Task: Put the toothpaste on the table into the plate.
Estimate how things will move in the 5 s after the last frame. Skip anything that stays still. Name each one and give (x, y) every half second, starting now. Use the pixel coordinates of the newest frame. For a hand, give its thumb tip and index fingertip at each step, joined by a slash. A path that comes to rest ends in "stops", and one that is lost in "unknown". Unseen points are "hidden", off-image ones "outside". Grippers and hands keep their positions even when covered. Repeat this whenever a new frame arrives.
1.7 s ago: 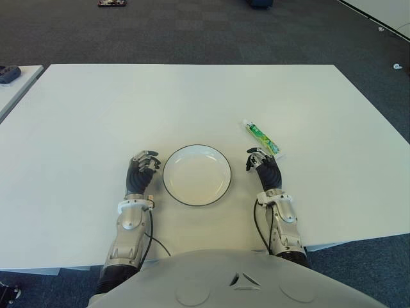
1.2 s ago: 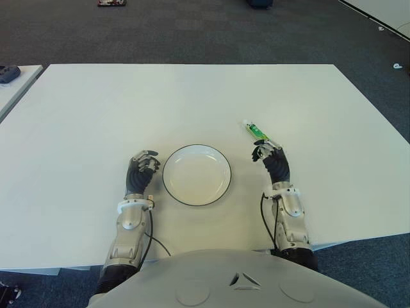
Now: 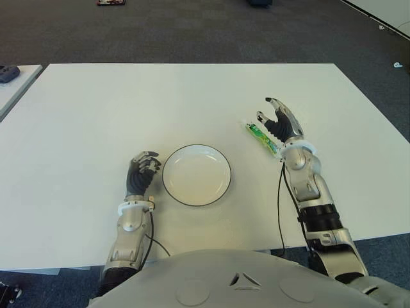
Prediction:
left robot hand: (158, 168)/(158, 154) (158, 168)/(158, 154) (158, 169)/(158, 155) (158, 170)/(158, 156) (158, 170)/(158, 157) (158, 170)/(157, 157) (157, 171)/(156, 157) (156, 171)/(155, 158) (156, 171)/(155, 158) (154, 172)/(154, 158) (152, 173)/(152, 160)
right robot hand: (258, 113)/(266, 99) (255, 113)/(263, 102) (251, 114)/(259, 106) (248, 120)/(258, 114) (246, 127)/(258, 121) (244, 133)/(258, 126) (246, 136)/(260, 128) (248, 138)/(261, 130) (254, 142)/(263, 132) (263, 140)/(270, 131) (265, 139)/(272, 130)

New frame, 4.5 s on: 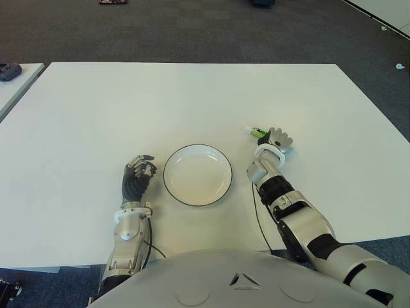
right robot hand: (263, 140)/(270, 131) (265, 139)/(272, 130) (267, 137)/(273, 129) (267, 136)/(271, 129) (265, 131)/(268, 126) (265, 126)/(266, 122) (264, 122)/(264, 118) (256, 122)/(262, 113) (252, 125)/(261, 113) (255, 132)/(262, 121) (258, 138)/(263, 129)

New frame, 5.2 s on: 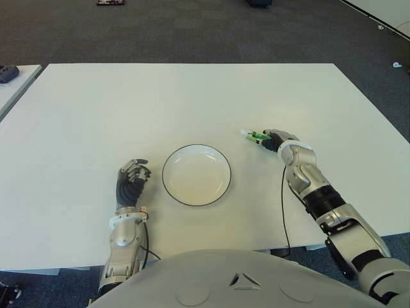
right robot hand: (259, 141)/(264, 132) (255, 134)/(265, 124) (254, 131)/(263, 121) (252, 131)/(260, 121) (250, 133)/(257, 123) (249, 138)/(255, 127) (249, 143)/(253, 131) (249, 148)/(252, 134) (249, 151)/(251, 135) (249, 151)/(251, 136) (252, 147)/(252, 134)

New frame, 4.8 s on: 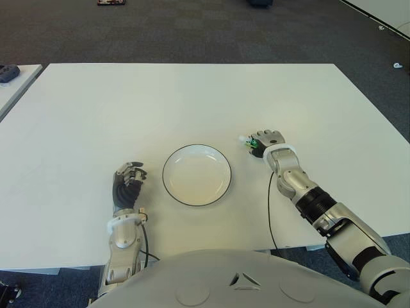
right robot hand: (250, 151)/(251, 135) (255, 142)/(254, 133) (256, 139)/(256, 131) (257, 136)/(257, 130) (259, 132)/(259, 126) (260, 129)/(260, 122) (260, 129)/(262, 121) (260, 134)/(265, 125) (261, 138)/(268, 129) (262, 149)/(271, 140) (263, 160)/(273, 150)

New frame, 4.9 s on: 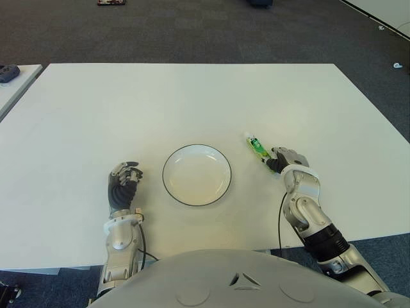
green toothpaste tube: (263, 155) (265, 155) (265, 155) (262, 155) (253, 156) (251, 155) (254, 153) (255, 152) (256, 151) (257, 143) (250, 131)
right robot hand: (263, 159)/(272, 150) (264, 161)/(274, 151) (263, 165)/(274, 154) (260, 167)/(271, 156) (257, 167)/(262, 155) (258, 165)/(260, 153) (262, 161)/(264, 151) (263, 159)/(265, 150) (264, 157)/(266, 148) (264, 151)/(267, 142) (258, 141)/(261, 131)

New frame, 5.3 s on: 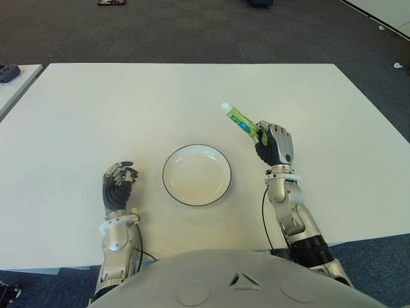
green toothpaste tube: (247, 125) (225, 126) (199, 133) (185, 147) (171, 161) (173, 168) (181, 165) (192, 163) (199, 162) (208, 164) (210, 164)
right robot hand: (255, 136)/(258, 125) (237, 136)/(238, 124) (217, 141)/(213, 128) (204, 152)/(198, 139) (190, 163)/(183, 151) (192, 168)/(183, 156) (198, 166)/(190, 155) (209, 165)/(201, 154) (216, 165)/(208, 152) (216, 168)/(208, 147) (211, 171)/(205, 146)

